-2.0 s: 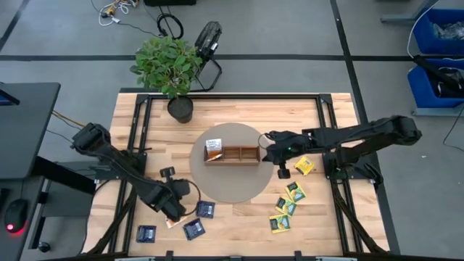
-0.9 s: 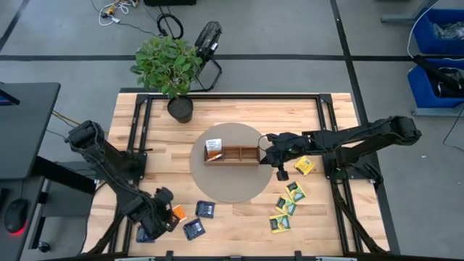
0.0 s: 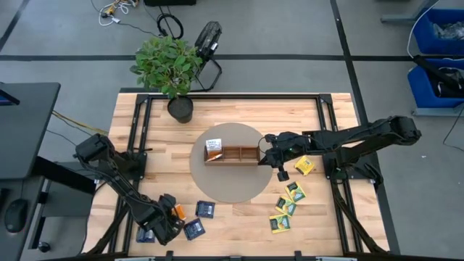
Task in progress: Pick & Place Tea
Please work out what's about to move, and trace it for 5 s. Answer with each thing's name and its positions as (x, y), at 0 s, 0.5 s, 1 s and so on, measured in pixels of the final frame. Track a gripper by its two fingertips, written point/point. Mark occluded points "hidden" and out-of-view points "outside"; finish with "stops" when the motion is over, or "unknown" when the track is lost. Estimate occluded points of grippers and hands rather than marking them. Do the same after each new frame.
orange and white tea packet: (175, 215) (172, 208) (173, 199) (188, 178) (198, 194) (199, 194) (199, 196) (200, 197) (200, 197) (198, 195) (195, 186)
robot's left gripper: (163, 217)/(172, 222) (160, 209)/(162, 210) (163, 199)/(163, 199) (179, 178)/(179, 178) (190, 179)/(190, 179) (190, 176)/(192, 180) (187, 176)/(193, 185) (193, 183)/(197, 192) (197, 185)/(197, 186) (194, 181)/(194, 181) (196, 172)/(196, 172)

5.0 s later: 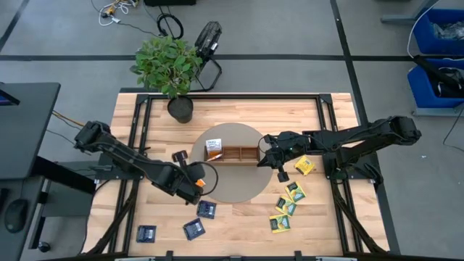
orange and white tea packet: (195, 186) (194, 186) (193, 186) (194, 186) (194, 186) (194, 186) (194, 186) (194, 186) hidden (204, 176) (212, 176)
robot's left gripper: (196, 172)/(196, 172) (189, 179)/(192, 184) (183, 176)/(189, 186) (183, 177)/(189, 186) (183, 179)/(189, 189) (188, 179)/(193, 189) (187, 179)/(193, 188) (187, 180)/(192, 189) (190, 183)/(190, 184) (195, 172)/(196, 172) (206, 165)/(206, 166)

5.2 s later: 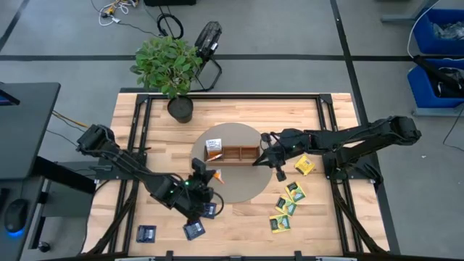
orange and white tea packet: (217, 176) (226, 181) (235, 185) (241, 186) (243, 186) (244, 187) (245, 188) (244, 184) (240, 174) (238, 166) (237, 161)
robot's left gripper: (215, 171)/(215, 171) (229, 177)/(229, 177) (235, 178)/(235, 178) (240, 178)/(240, 178) (243, 178)/(243, 178) (244, 180)/(244, 180) (245, 181)/(245, 181) (245, 181)/(245, 181) (239, 176)/(238, 180) (226, 177)/(226, 181) (242, 174)/(243, 179)
robot's right gripper: (252, 166)/(252, 165) (248, 175)/(246, 173) (244, 179)/(240, 169) (247, 184)/(243, 177) (246, 183)/(243, 177) (246, 183)/(243, 178) (248, 185)/(245, 180) (246, 182)/(246, 182) (242, 175)/(242, 175) (240, 160)/(240, 160) (237, 158)/(237, 158)

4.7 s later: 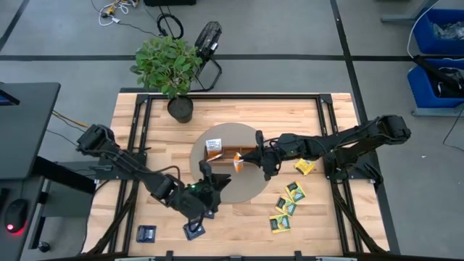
orange and white tea packet: (238, 163) (237, 159) (234, 158) (234, 157) (235, 159) (235, 161) (235, 161) (235, 161) (232, 162) (228, 164) (223, 167)
robot's left gripper: (230, 175)/(231, 179) (243, 166)/(244, 171) (238, 166)/(238, 170) (232, 156)/(233, 161) (225, 155)/(227, 159) (230, 166)/(232, 173) (238, 158)/(240, 172) (242, 161)/(243, 171) (241, 163)/(242, 167) (241, 161)/(241, 161) (229, 166)/(229, 166)

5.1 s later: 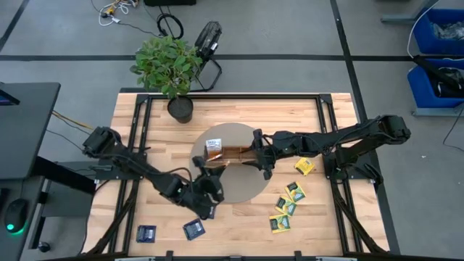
orange and white tea packet: (223, 167) (215, 165) (219, 170) (221, 173) (223, 171) (223, 157) (220, 149) (219, 149) (219, 149) (218, 151) (216, 152)
robot's left gripper: (225, 165)/(225, 165) (214, 165)/(214, 165) (224, 175)/(224, 175) (214, 171)/(214, 171) (219, 170)/(219, 171) (220, 158)/(220, 158) (219, 147)/(220, 147) (219, 140)/(219, 141) (218, 148)/(218, 148) (218, 151)/(218, 151) (214, 149)/(218, 155)
robot's right gripper: (242, 163)/(239, 153) (242, 169)/(239, 160) (242, 171)/(237, 157) (244, 173)/(238, 160) (243, 173)/(237, 159) (242, 172)/(237, 159) (244, 177)/(238, 163) stops

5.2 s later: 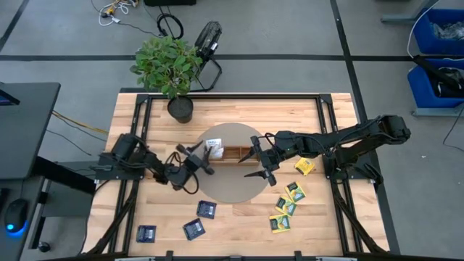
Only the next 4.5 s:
robot's left gripper: (203, 141)/(211, 147) (199, 146)/(208, 154) (188, 162)/(195, 171) (198, 190)/(200, 197) (212, 212)/(212, 214) (200, 220)/(200, 221) (188, 221)/(188, 221) (194, 198)/(194, 198) (202, 183)/(202, 183) (191, 198)/(191, 198)
robot's right gripper: (244, 177)/(238, 163) (246, 177)/(240, 164) (250, 177)/(245, 165) (250, 176)/(246, 166) (257, 185)/(254, 174) (270, 191)/(268, 181) (277, 194)/(274, 184) (250, 180)/(245, 169) (269, 173)/(269, 165) (290, 169)/(294, 161)

